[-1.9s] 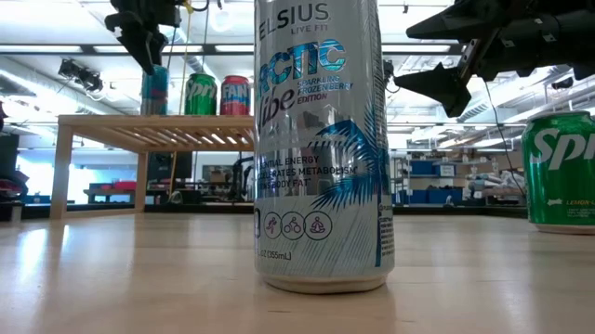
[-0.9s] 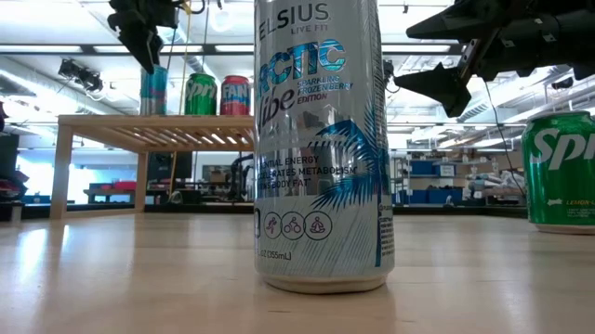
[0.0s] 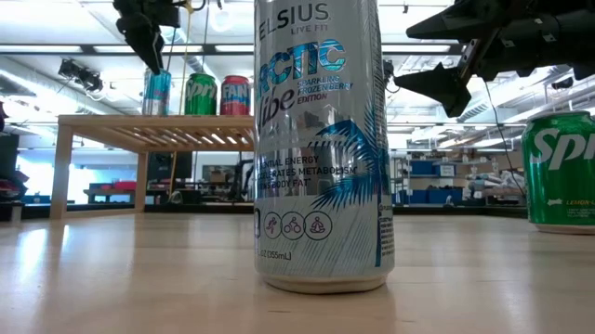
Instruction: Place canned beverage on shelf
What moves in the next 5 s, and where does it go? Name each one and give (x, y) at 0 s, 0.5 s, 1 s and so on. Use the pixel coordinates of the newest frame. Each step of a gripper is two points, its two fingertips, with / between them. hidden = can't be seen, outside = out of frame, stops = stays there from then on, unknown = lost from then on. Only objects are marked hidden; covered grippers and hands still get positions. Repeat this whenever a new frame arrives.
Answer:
robot's left gripper: (163, 76)/(159, 74) (162, 70)/(161, 68) (162, 70)/(169, 65) (161, 77)/(172, 73) (157, 83)/(171, 78) (156, 86)/(166, 81) (161, 85)/(167, 80) (164, 84)/(163, 80) (163, 83)/(160, 76) stops

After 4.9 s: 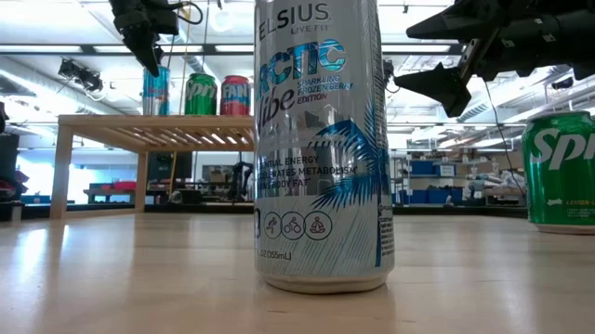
robot's left gripper: (163, 82)/(158, 76) (161, 84)/(156, 77) (165, 80)/(162, 74) (165, 70)/(164, 64) (171, 69)/(181, 60) (156, 74)/(176, 63) (158, 74)/(178, 62) (154, 68)/(175, 59) (157, 82)/(179, 73) (151, 84)/(173, 77) (153, 83)/(169, 78)

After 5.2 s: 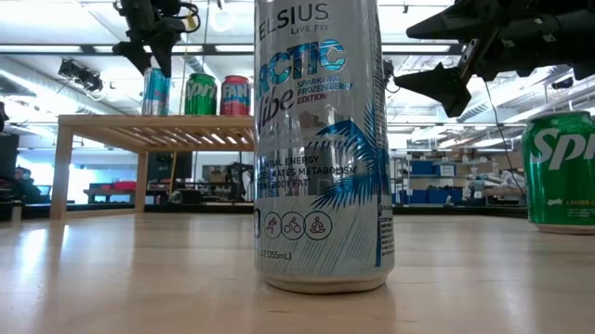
robot's left gripper: (154, 83)/(168, 77) (158, 82)/(168, 75) (162, 80)/(163, 72) (164, 79)/(160, 72) (164, 75)/(159, 67) (161, 76)/(156, 68) (163, 79)/(158, 69) (161, 81)/(158, 71) (164, 67)/(165, 58) (169, 39)/(175, 28) (180, 4)/outside

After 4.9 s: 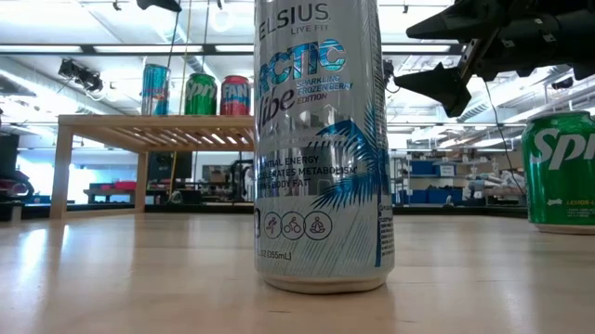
silver Celsius can: (321, 125) (321, 125) (321, 125) (321, 125) (321, 125) (321, 125) (321, 125) (321, 125) (311, 125) (293, 123) (274, 99)
robot's left gripper: (180, 11)/outside outside outside outside (173, 18)/outside outside outside (168, 16)/outside (174, 30)/outside stops
robot's right gripper: (405, 36)/(394, 83) (406, 36)/(394, 83) (405, 36)/(393, 83) (395, 27)/(387, 73) outside/(369, 24) outside/(328, 25) outside outside/(376, 12) outside/(360, 22) outside/(315, 70) (258, 3)/(291, 69)

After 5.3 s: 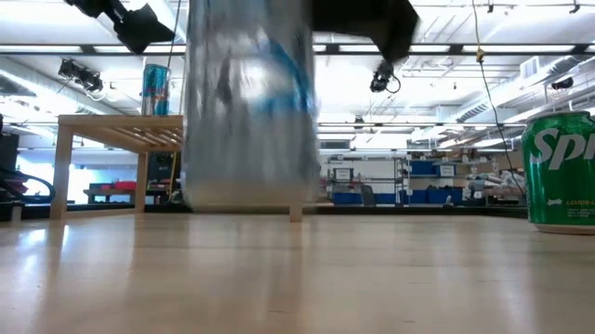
silver Celsius can: (250, 65) (243, 25) (260, 30) (277, 35) (279, 52) (276, 71) (280, 76) stops
robot's left gripper: (172, 36)/outside (171, 38)/outside (172, 35)/outside (191, 33)/outside (197, 53)/(189, 27) (196, 55)/(188, 30) (196, 56)/(188, 30) (195, 58)/(186, 33) stops
robot's right gripper: outside/(267, 35) outside/(245, 1) outside/(268, 22) (276, 9)/(279, 26) (283, 27)/(286, 44) (272, 51)/(275, 66) (274, 52)/(277, 70) (273, 52)/(276, 70) (284, 31)/(287, 53) (339, 19)/(337, 50) outside/(413, 39)

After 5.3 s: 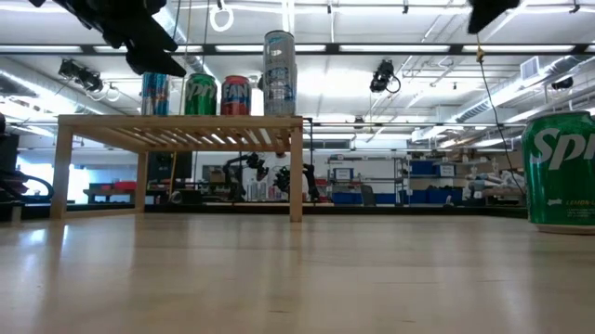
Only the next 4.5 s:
robot's left gripper: (184, 73)/(176, 49) (183, 74)/(176, 49) (183, 75)/(177, 48) (181, 76)/(178, 46) (181, 77)/(178, 47) (173, 85)/(171, 56) stops
robot's right gripper: outside/(470, 36) outside outside outside outside outside outside outside outside outside

